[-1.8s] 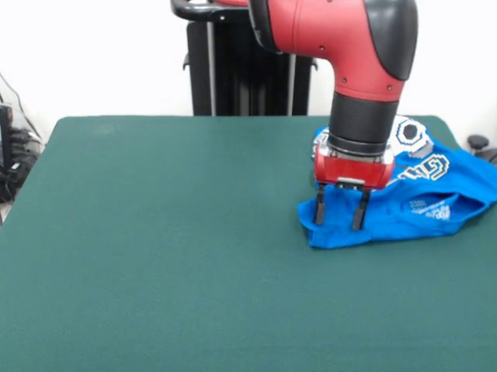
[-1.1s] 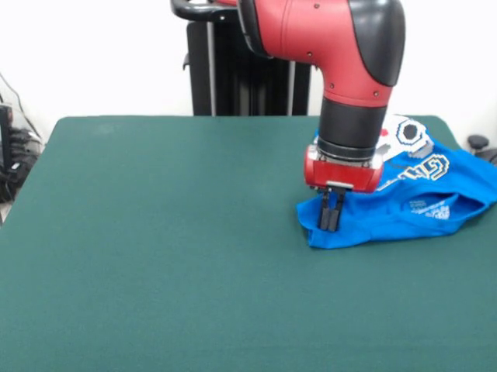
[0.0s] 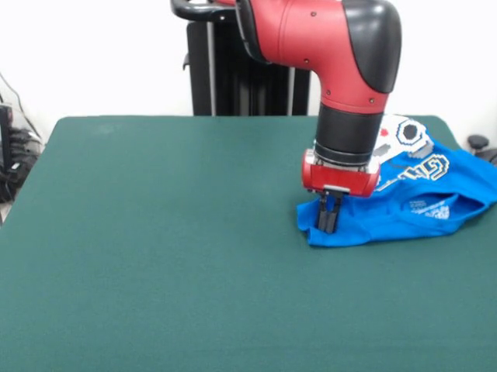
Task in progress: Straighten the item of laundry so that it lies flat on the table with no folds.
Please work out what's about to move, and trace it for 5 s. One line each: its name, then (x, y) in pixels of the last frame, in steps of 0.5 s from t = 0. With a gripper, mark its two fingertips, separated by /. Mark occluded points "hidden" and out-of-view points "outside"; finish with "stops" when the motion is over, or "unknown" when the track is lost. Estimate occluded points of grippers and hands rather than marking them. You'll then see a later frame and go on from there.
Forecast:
blue printed T-shirt: (391, 184) (391, 184) (391, 184) (390, 182) (390, 181) (388, 180) (369, 186) (328, 195) (295, 201) (285, 204) (285, 205)
gripper: (329, 232)/(329, 232) (337, 233)/(323, 230) (343, 235)/(315, 229) (328, 230)/(321, 228) (321, 231)/(321, 231) (321, 223)/(321, 223) (286, 183)/(286, 183) (216, 161)/(216, 161) (178, 156)/(178, 156) (200, 162)/(176, 153) (240, 169)/(214, 161)

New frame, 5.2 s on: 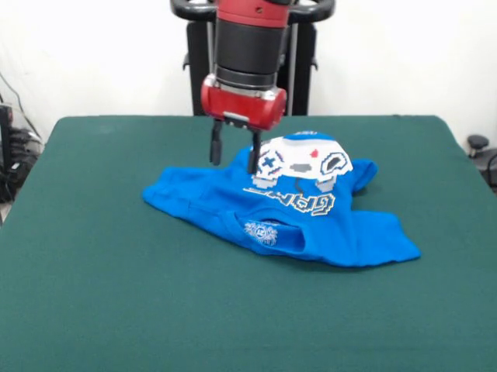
gripper: (250, 174)/(224, 166) (278, 189)/(251, 182) (280, 210)/(249, 202) (264, 236)/(232, 227) (258, 245)/(227, 237) (259, 230)/(232, 225) (264, 229)/(238, 226) (274, 237)/(246, 234) (284, 250)/(284, 250) (280, 252)/(280, 252) (277, 253)/(277, 253)

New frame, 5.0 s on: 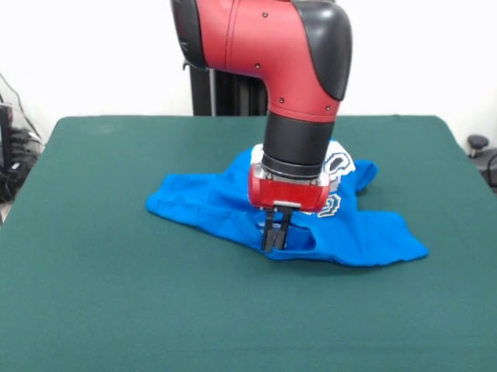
blue printed T-shirt: (289, 205) (285, 207) (282, 210) (276, 221) (272, 232) (261, 243) (245, 256) (232, 269) (224, 284) (222, 288) (222, 288)
gripper: (277, 253)/(277, 253) (263, 250)/(263, 250) (259, 256)/(259, 256) (247, 268)/(247, 268) (245, 275)/(245, 275) (227, 266)/(227, 266) (185, 231)/(185, 231) (197, 224)/(155, 211) (200, 223)/(160, 210) (204, 217)/(165, 204) (201, 211)/(167, 201)

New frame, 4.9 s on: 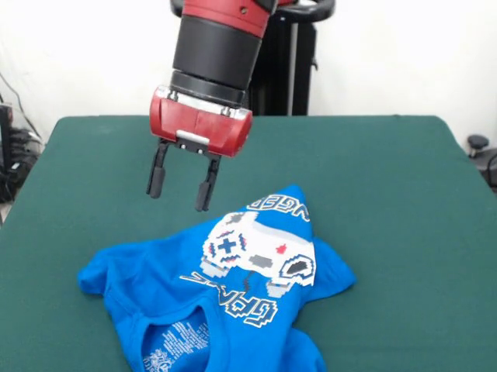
gripper: (199, 210)/(165, 200) (234, 213)/(204, 205) (314, 208)/(283, 201) (358, 208)/(326, 201) (370, 211)/(338, 204) (377, 215)/(345, 208) (384, 245)/(351, 237) (378, 280)/(345, 271) (368, 289)/(337, 279) (368, 293)/(337, 284) (350, 289)/(350, 289)

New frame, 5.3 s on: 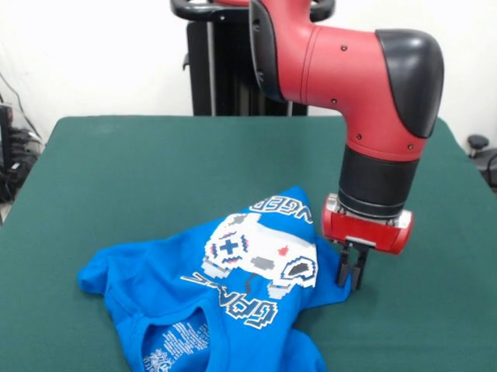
blue printed T-shirt: (223, 289) (226, 286) (252, 277) (299, 259) (340, 239) (338, 237) (328, 226) (339, 206) (369, 190) (383, 193) (376, 190)
gripper: (351, 289)/(351, 289) (353, 263)/(353, 263) (371, 212)/(371, 212) (408, 190)/(408, 190) (433, 152)/(433, 152) (379, 125)/(379, 125) (325, 109)/(325, 109) (358, 66)/(358, 66) (412, 46)/(412, 46) (435, 65)/(435, 65) (385, 66)/(385, 66)

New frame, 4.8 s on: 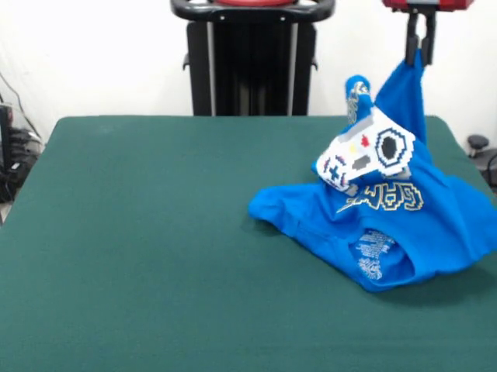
blue printed T-shirt: (384, 195) (362, 182) (356, 164) (359, 169) (369, 194) (369, 214) (369, 220) stops
gripper: (420, 65)/(420, 65) (350, 58)/(350, 58) (366, 32)/(366, 32) (413, 32)/(413, 32) (440, 68)/(440, 68) (425, 114)/(425, 114) (442, 122)/(416, 120) (479, 81)/(447, 80) (495, 81)/(457, 79) (411, 165)/(372, 154) (339, 245)/(305, 229)

